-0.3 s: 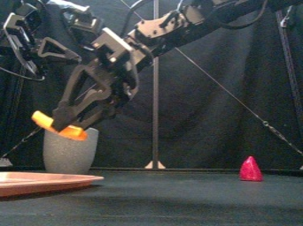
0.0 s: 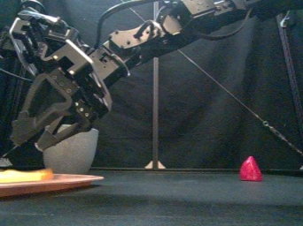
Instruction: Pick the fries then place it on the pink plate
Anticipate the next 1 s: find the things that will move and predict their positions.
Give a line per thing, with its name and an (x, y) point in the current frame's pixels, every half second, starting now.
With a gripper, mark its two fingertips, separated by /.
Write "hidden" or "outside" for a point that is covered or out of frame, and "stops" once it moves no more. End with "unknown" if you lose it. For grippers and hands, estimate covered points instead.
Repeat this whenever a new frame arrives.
right gripper: (15, 144)/(39, 148) (23, 129)/(49, 136) (102, 80)/(111, 101)

